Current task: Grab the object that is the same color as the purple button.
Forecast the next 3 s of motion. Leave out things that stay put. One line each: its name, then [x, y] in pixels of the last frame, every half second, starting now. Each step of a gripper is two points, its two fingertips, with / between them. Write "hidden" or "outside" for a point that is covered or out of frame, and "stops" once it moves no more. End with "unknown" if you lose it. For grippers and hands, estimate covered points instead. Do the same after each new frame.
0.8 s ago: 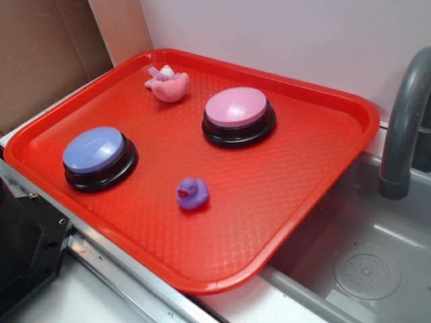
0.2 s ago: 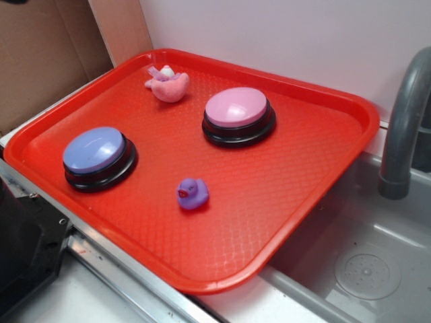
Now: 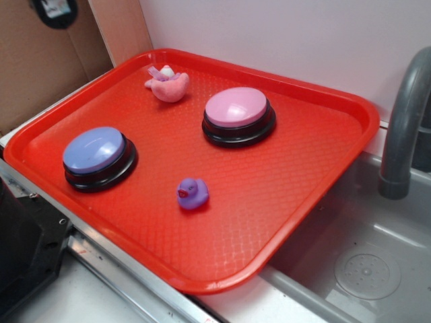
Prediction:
robot's right gripper: [60, 8]/[73, 31] [167, 77]/[146, 113] [229, 146]/[181, 174] [215, 192]/[163, 219] [209, 196]/[168, 229] [210, 199]/[189, 228] [195, 185]/[182, 215]

